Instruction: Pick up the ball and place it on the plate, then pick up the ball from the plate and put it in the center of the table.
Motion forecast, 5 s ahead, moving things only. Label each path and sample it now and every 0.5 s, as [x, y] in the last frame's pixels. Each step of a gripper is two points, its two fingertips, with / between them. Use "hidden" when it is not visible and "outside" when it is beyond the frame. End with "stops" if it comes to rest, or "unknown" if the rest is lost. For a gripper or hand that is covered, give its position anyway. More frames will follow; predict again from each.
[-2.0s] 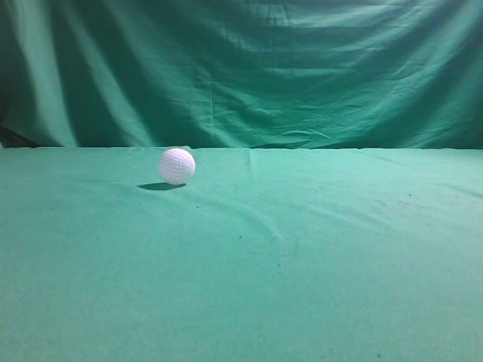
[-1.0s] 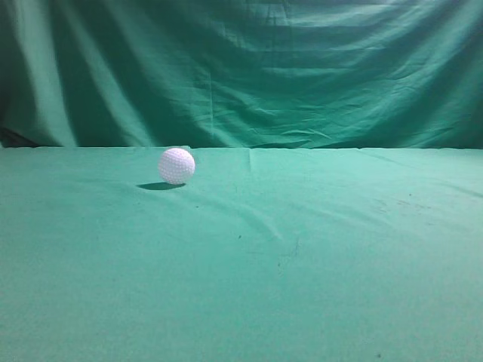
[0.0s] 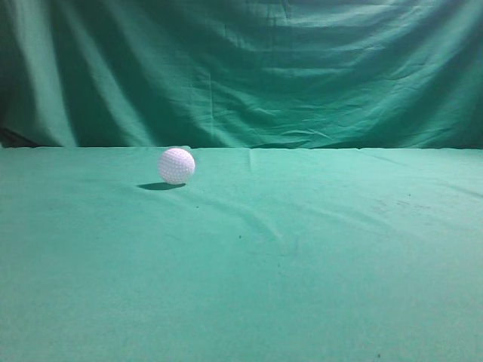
white dimpled ball: [177, 166] [177, 166] [177, 166] [177, 166] [177, 166] [177, 166] [177, 166] [177, 166] [177, 166] [177, 166] [170, 156]
left gripper: outside outside [47, 47]/[56, 36] [51, 59]/[60, 49] [57, 78]/[66, 70] [63, 98]/[73, 92] [92, 110]/[106, 106] [139, 118]/[161, 115] [152, 140]/[205, 138] [159, 161]/[202, 160] [159, 168]/[189, 169]

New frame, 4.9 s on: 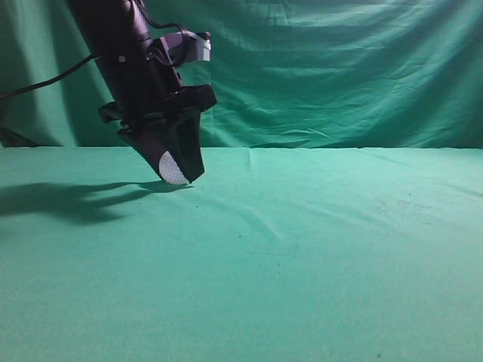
white dimpled ball: [177, 166] [131, 104] [54, 11] hidden hidden hidden hidden hidden hidden hidden [24, 242]
left gripper: [166, 177]/[195, 179] [120, 118]/[153, 116] [38, 28]/[74, 28] outside outside outside outside outside outside outside outside

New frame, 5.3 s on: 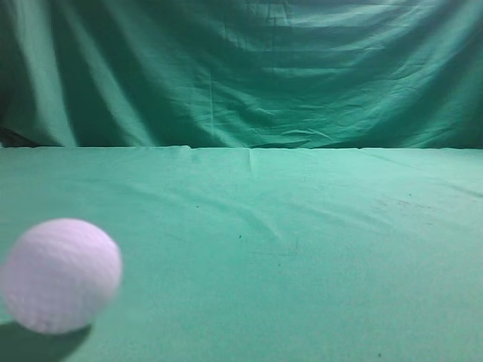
white dimpled ball: [61, 276] [215, 298] [256, 258] [288, 220] [291, 206] [290, 194] [292, 188] [297, 187] [251, 102] [201, 55] [175, 115]
right gripper: outside [426, 94]/[481, 106] [313, 138]/[395, 146] [220, 184]/[317, 182] [238, 212]/[320, 198] [253, 225]/[325, 209] [242, 201]/[315, 186] [264, 206]/[316, 196] [223, 117]/[267, 119] [176, 64]/[217, 73] [153, 128]/[192, 130]

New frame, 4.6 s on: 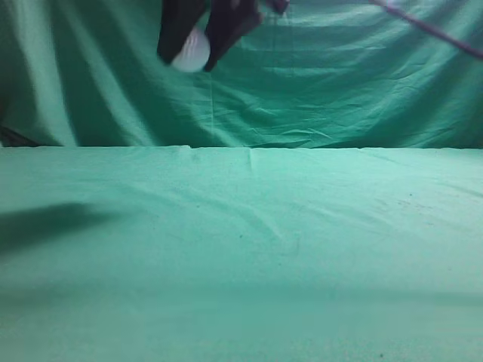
white dimpled ball: [189, 51] [170, 140] [165, 161] [159, 168] stops
right gripper: [165, 60]/[205, 69] [148, 155]/[186, 153] [144, 177]/[181, 173] [130, 152]/[188, 150] outside outside outside outside outside outside outside

